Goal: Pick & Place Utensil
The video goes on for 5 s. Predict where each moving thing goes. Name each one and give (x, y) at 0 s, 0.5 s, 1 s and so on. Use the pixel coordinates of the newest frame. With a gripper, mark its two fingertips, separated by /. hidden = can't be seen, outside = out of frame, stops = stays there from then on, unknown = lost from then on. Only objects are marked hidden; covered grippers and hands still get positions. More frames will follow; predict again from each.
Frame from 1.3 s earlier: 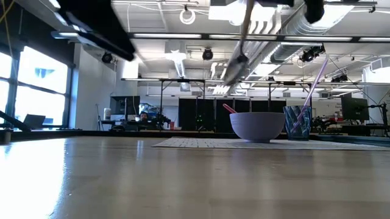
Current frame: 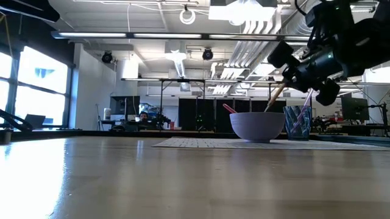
wooden-handled metal spoon: (269, 106) (270, 111) (272, 112) (275, 113) (276, 114) (276, 108) (279, 112) (278, 116) stops
robot's left gripper: (58, 16)/(48, 4) (56, 17)/(45, 5) (57, 15)/(46, 3) (55, 15)/(45, 1) (58, 13)/outside (77, 17)/(73, 6) (97, 34)/(98, 26) (96, 33)/(98, 25) (97, 22)/(98, 12) (106, 10)/outside outside
robot's right gripper: (282, 82)/(284, 83) (277, 90)/(281, 93) (271, 101)/(279, 105) (273, 102)/(284, 108) (282, 102)/(292, 106) (285, 85)/(293, 89) (291, 94)/(298, 97) (296, 101)/(304, 103) (302, 97)/(309, 101) (297, 72)/(297, 82) (306, 45)/(301, 53)

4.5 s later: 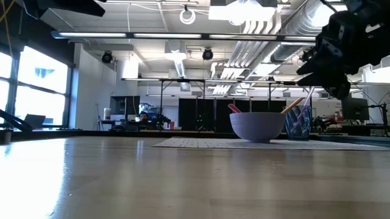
robot's left gripper: (105, 11)/outside outside (170, 33)/(175, 21) (169, 61)/(174, 54) (139, 54)/(142, 47) (125, 37)/(121, 26) (112, 35)/(109, 26) (103, 45)/(98, 38) (96, 51)/(87, 44) (95, 57)/(86, 51) (95, 57)/(86, 51)
robot's right gripper: (297, 74)/(297, 83) (306, 45)/(300, 53) (301, 51)/(301, 52) (306, 42)/(306, 42) (306, 45)/(306, 45) (297, 60)/(297, 60) stops

